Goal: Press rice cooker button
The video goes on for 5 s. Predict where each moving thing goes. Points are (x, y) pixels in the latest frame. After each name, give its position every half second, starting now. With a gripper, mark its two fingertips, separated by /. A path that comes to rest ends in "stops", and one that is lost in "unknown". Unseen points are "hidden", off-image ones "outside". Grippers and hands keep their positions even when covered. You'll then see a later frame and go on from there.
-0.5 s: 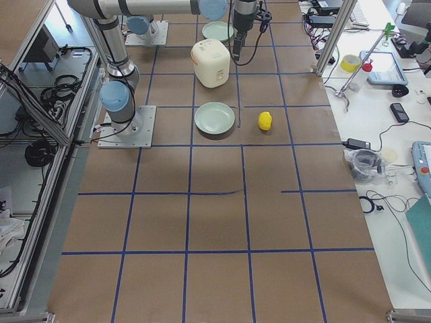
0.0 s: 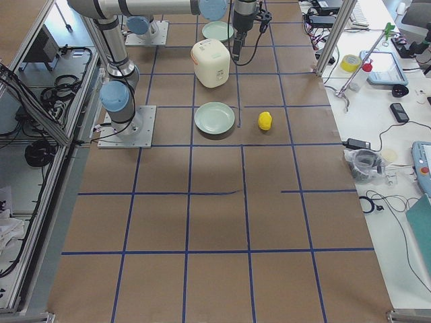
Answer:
robot gripper: (236, 61)/(236, 59) (236, 61)/(236, 59) (236, 61)/(236, 59) (236, 61)/(236, 59) (235, 56)/(235, 54) (233, 51)/(233, 49) (229, 49)/(229, 47) (224, 50)/(224, 48) (220, 52)/(220, 50) (218, 55)/(218, 53) (218, 56)/(218, 54)

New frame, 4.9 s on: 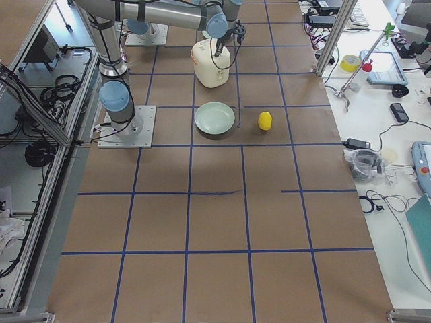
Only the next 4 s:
cream rice cooker: (211, 63) (210, 59) (210, 55) stops
robot gripper: (217, 57)/(217, 55) (222, 52)/(222, 50) (228, 47)/(228, 45) (232, 45)/(232, 43) (234, 51)/(234, 49) (236, 57)/(236, 55) stops

